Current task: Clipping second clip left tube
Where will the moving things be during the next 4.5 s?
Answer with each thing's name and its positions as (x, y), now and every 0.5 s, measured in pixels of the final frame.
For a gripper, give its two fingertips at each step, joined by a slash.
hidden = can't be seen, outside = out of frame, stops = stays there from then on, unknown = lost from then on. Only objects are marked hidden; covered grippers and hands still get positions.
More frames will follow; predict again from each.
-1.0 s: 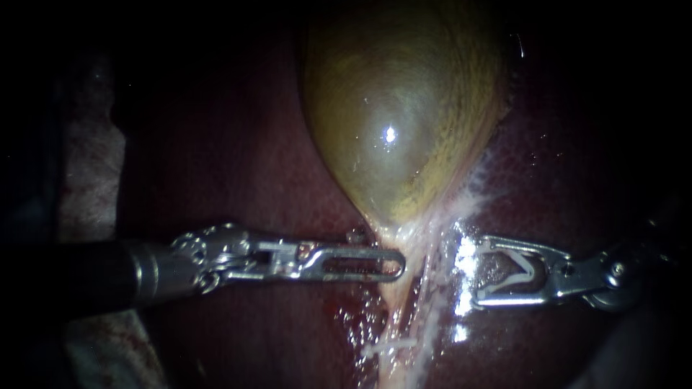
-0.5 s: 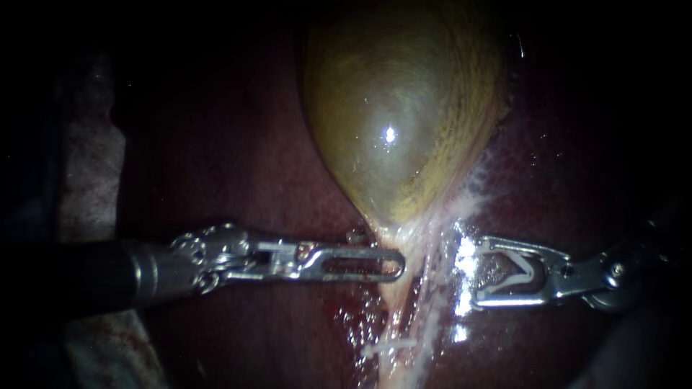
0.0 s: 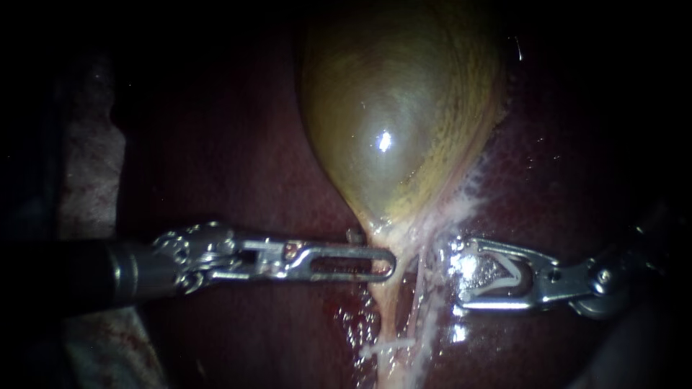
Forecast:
white surgical clip: (497, 273) (477, 291) (445, 312) (418, 323) (406, 327) (394, 330) (385, 333) (379, 336) stops
left gripper: (395, 261)/(391, 267) (381, 263)/(377, 268) (375, 262)/(372, 268) stops
right gripper: (463, 242)/(458, 306) (446, 260)/(439, 323) (415, 283)/(408, 343) (392, 297)/(382, 352) (387, 301)/(371, 353) (381, 305)/(359, 355) (371, 311)/(351, 354) (356, 318)/(347, 349) (351, 324)/(346, 345) (351, 330)/(347, 343)

